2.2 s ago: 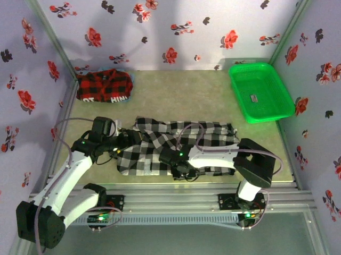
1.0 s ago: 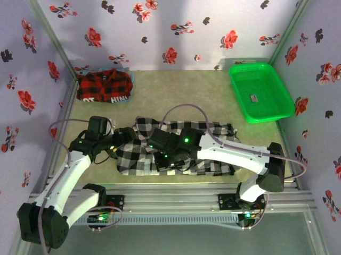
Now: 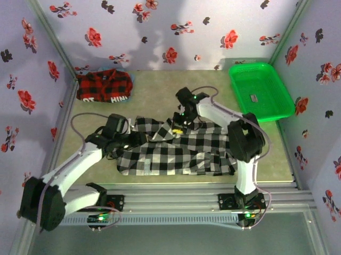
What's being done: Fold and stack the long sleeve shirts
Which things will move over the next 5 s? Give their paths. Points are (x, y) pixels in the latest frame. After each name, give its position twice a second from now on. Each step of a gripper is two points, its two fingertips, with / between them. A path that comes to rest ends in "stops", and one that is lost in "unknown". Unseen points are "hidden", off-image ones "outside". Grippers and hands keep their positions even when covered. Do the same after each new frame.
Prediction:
robot's left gripper: (141, 142)/(147, 140) (149, 131)/(154, 128) (156, 126)/(160, 123) (154, 120)/(159, 117) (139, 119)/(147, 113) (119, 110)/(132, 101) (122, 115)/(135, 106) (137, 117)/(151, 109) (149, 119)/(163, 113) (153, 120)/(166, 113) (154, 114)/(168, 107)
robot's right gripper: (174, 131)/(176, 132) (175, 103)/(180, 105) (181, 101)/(193, 101) (175, 100)/(187, 96) (179, 103)/(187, 101) (180, 98)/(181, 98) (177, 98)/(177, 98) (190, 110)/(190, 110) (201, 124)/(202, 124) (206, 130)/(207, 130) (210, 133)/(211, 133)

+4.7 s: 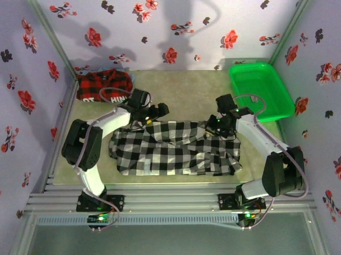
robot's left gripper: (154, 119)/(167, 112) (154, 113)/(168, 106) (155, 116)/(168, 108) (155, 120)/(168, 113) (155, 120)/(168, 112) (152, 109)/(166, 100) (145, 108)/(159, 99) (140, 108)/(149, 103) (135, 112)/(143, 111) (136, 117)/(143, 117) (139, 118)/(145, 117)
robot's right gripper: (208, 131)/(208, 132) (211, 135)/(212, 135) (213, 134)/(214, 135) (216, 137)/(217, 137) (220, 137)/(220, 137) (221, 137)/(222, 137) (222, 141)/(222, 141) stops

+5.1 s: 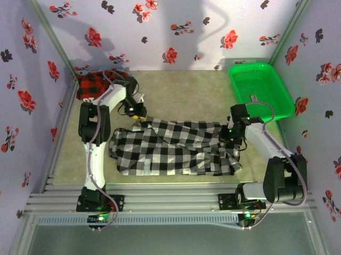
robot's left gripper: (140, 118)/(144, 118) (139, 119)/(140, 119) (140, 129)/(141, 129) (136, 135)/(143, 135) (146, 118)/(156, 115) (146, 123)/(154, 119) (146, 121)/(153, 116) (155, 133)/(162, 129) (160, 137)/(169, 133) (150, 125)/(160, 121) (149, 124)/(160, 120)
robot's right gripper: (222, 140)/(223, 141) (224, 141)/(224, 142) (226, 142)/(226, 142) (226, 142)/(226, 142) (227, 134)/(228, 134) (228, 123)/(230, 124) (217, 115)/(218, 115) (211, 119)/(212, 119) (202, 118)/(202, 118) (195, 103)/(195, 103) (214, 107)/(214, 107)

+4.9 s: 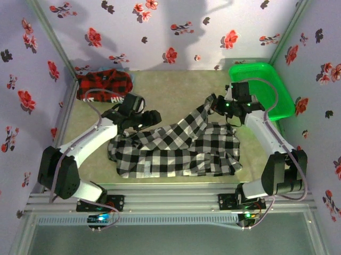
robot's left gripper: (149, 124)/(160, 119) (151, 131)/(162, 127) (157, 131)/(168, 127) (159, 137)/(170, 133) (157, 138)/(169, 135) (149, 145)/(160, 143) (143, 143)/(154, 140) (143, 142)/(153, 140) (143, 139)/(154, 137) (148, 133)/(160, 130) (151, 138)/(162, 133)
robot's right gripper: (211, 106)/(212, 106) (222, 110)/(222, 110) (225, 118)/(226, 119) (228, 125)/(228, 126) (229, 122)/(230, 122) (227, 126)/(228, 127) (229, 127)/(230, 128) (232, 131)/(233, 133) (232, 134)/(238, 137) (231, 129)/(241, 134) (225, 139)/(234, 144)

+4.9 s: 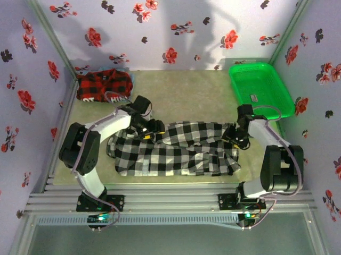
black and white checked shirt: (175, 150) (175, 150) (175, 150) (175, 150) (175, 150) (175, 149) (175, 149) (175, 149) (175, 147) (178, 138) (180, 128)
robot's left gripper: (152, 136)/(163, 132) (134, 134)/(146, 128) (149, 137)/(160, 131) (151, 133)/(156, 131) (153, 133)/(155, 132) (151, 132)/(153, 131) (149, 131)/(150, 131) (143, 133)/(153, 127) (137, 143)/(142, 140) (151, 120)/(156, 119) (169, 96)/(174, 93)
robot's right gripper: (225, 140)/(234, 145) (228, 138)/(232, 141) (232, 140)/(233, 140) (228, 139)/(235, 144) (232, 140)/(233, 141) (235, 138)/(235, 138) (233, 145)/(234, 145) (231, 138)/(240, 143) (220, 134)/(225, 135) (225, 151)/(230, 153) (206, 156)/(211, 160)

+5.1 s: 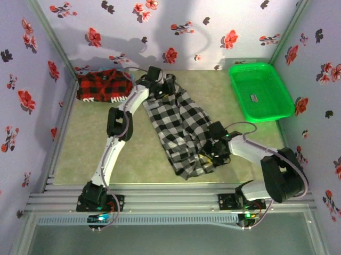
black and white checked shirt: (181, 126) (174, 123) (174, 123) (174, 123) (174, 123) (174, 123) (175, 122) (174, 117) (173, 110) (172, 106) (172, 105)
robot's left gripper: (169, 93)/(174, 91) (165, 83)/(172, 74) (140, 92)/(154, 86) (146, 161)/(160, 155) (153, 161)/(165, 155) (154, 161)/(157, 160) (165, 151)/(165, 151) (159, 140)/(159, 140) (150, 126)/(150, 125) (146, 123)/(147, 123) (148, 121)/(149, 120)
robot's right gripper: (202, 155)/(207, 159) (184, 148)/(192, 156) (205, 145)/(220, 147) (201, 155)/(215, 155) (200, 154)/(213, 155) (202, 154)/(206, 154) (204, 153)/(204, 153) (202, 142)/(203, 143) (201, 119)/(202, 119) (198, 109)/(198, 109) (196, 107)/(200, 109)

